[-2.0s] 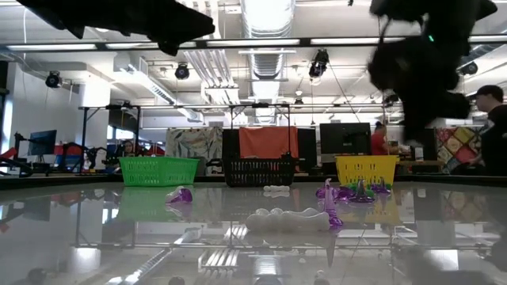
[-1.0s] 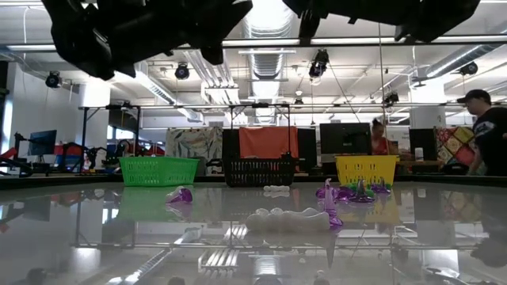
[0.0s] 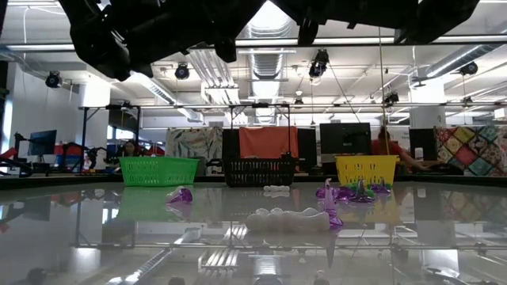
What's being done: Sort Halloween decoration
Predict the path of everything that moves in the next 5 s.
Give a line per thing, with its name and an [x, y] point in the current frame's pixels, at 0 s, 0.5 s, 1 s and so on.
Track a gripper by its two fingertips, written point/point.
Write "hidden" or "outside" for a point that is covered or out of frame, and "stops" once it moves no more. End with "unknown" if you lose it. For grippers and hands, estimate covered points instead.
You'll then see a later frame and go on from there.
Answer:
white plastic fangs: hidden hidden hidden [208, 104] [164, 142] hidden hidden hidden hidden hidden hidden
robot's left gripper: outside outside [256, 8]/[256, 8] [182, 116]/[182, 116] [162, 139]/[162, 139] [163, 139]/[168, 142] [194, 100]/[198, 99] [197, 79]/[200, 75] [195, 77]/[198, 71] stops
robot's right gripper: outside outside outside/[263, 8] [269, 22]/[273, 38] [268, 23]/[272, 40] [272, 44]/[277, 60] [311, 112]/[320, 125] [367, 132]/[379, 137] [387, 163]/[397, 163] [378, 182]/[387, 180] [382, 194]/[390, 191]

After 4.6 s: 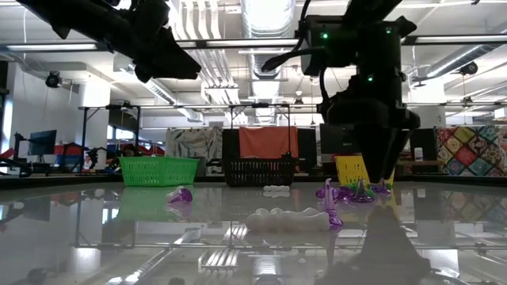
purple plastic ring: [379, 188] hidden hidden [364, 186] [364, 186] [363, 186] [362, 186] [292, 145] [253, 132] hidden hidden
robot's left gripper: [196, 76]/[199, 70] [196, 76]/[199, 70] [196, 76]/[199, 71] [196, 77]/[199, 72] [196, 77]/[199, 72] [196, 77]/[199, 72] [197, 75]/[200, 70] [197, 75]/[200, 70] [196, 77]/[200, 72] [196, 84]/[199, 78] [209, 102]/[209, 96]
robot's right gripper: [375, 183]/[384, 180] [382, 194]/[390, 191] [386, 192]/[389, 192] [382, 180]/[382, 180] [359, 177]/[364, 177] [358, 183]/[365, 183] [358, 192]/[359, 192] [300, 152]/[300, 152] [251, 130]/[251, 130] [245, 133]/[250, 133] [251, 99]/[255, 101]

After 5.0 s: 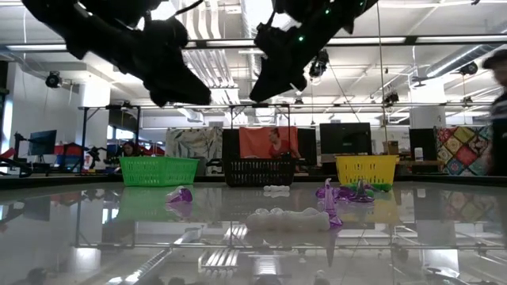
white plastic fangs: [273, 188] [273, 188] [273, 188] [273, 188] [273, 188] [273, 188] [269, 189] [267, 179] [257, 148] [222, 126] [178, 143]
robot's left gripper: [209, 102]/[209, 96] [250, 122]/[248, 120] [273, 163]/[271, 168] [270, 176]/[268, 181] [269, 184]/[267, 187] [269, 194]/[268, 197] [268, 190]/[267, 191] [269, 180]/[269, 180] [274, 143]/[274, 143] [203, 128]/[203, 128] [177, 142]/[177, 143]
robot's right gripper: [251, 99]/[255, 101] [272, 69]/[274, 74] [297, 37]/[297, 45] stops

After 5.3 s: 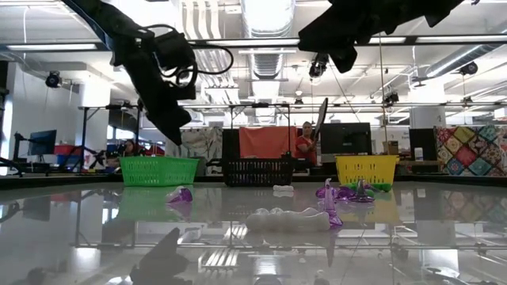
green plastic toy: [379, 187] [379, 187] [379, 187] [379, 187] [379, 187] [379, 187] [381, 187] [380, 173] [376, 143] [360, 112] [365, 143]
robot's left gripper: [175, 141]/[177, 143] [192, 128]/[195, 130] [229, 85]/[232, 85] [230, 82]/[232, 82] [229, 85]/[231, 85] [229, 86]/[231, 86] [229, 86]/[231, 86] [229, 85]/[231, 85] [229, 85]/[231, 85] [232, 79]/[235, 79] [233, 78]/[236, 78]
robot's right gripper: [298, 38]/[297, 47] [308, 64]/[309, 73] [383, 151]/[390, 156] [382, 170]/[389, 172] [377, 182]/[382, 180] [386, 189]/[392, 187] [388, 194]/[392, 191] [390, 192]/[391, 192] [385, 140]/[386, 140] [365, 117]/[365, 117] [370, 142]/[373, 140]

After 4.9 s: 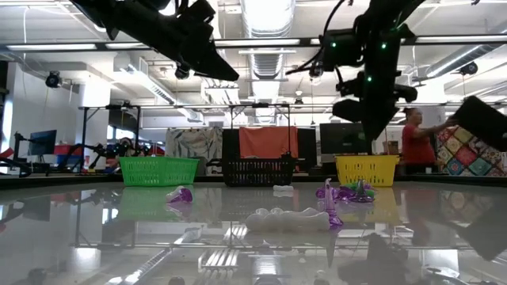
white plastic fangs: [284, 188] [284, 188] [284, 188] [284, 188] [284, 188] [284, 188] [284, 188] [284, 188] [284, 189] [279, 184] [250, 158]
robot's left gripper: [233, 78]/[236, 78] [235, 78]/[237, 77] [244, 85]/[246, 82] [270, 134]/[272, 134] [275, 151]/[277, 151] [285, 168]/[289, 170] [285, 176]/[288, 180] [284, 179]/[287, 183] [281, 184]/[285, 188] [281, 188]/[282, 189] [285, 178]/[285, 178]
robot's right gripper: [370, 140]/[373, 139] [369, 135]/[372, 133] [347, 106]/[351, 106] [337, 91]/[340, 91] stops

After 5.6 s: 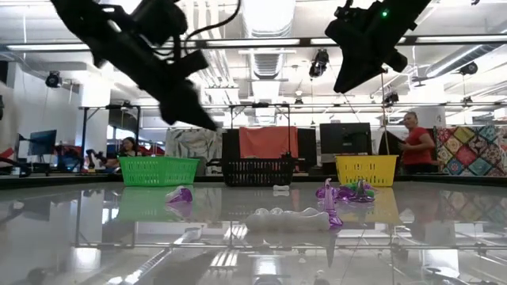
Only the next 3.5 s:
white plastic fangs: [215, 127] [166, 136] hidden hidden hidden hidden hidden hidden
robot's left gripper: [215, 128]/[215, 128] [164, 136]/[164, 136] [164, 139]/[166, 141] [185, 125]/[188, 126] [200, 109]/[202, 109] [207, 101]/[209, 101] [210, 93]/[211, 92] [210, 92]/[211, 91]
robot's right gripper: [336, 92]/[340, 93] [336, 92]/[340, 93] [336, 94]/[339, 96] [335, 100]/[338, 103] [442, 146]/[444, 151] [440, 167]/[432, 167] [365, 164]/[360, 163] [361, 184]/[357, 183]

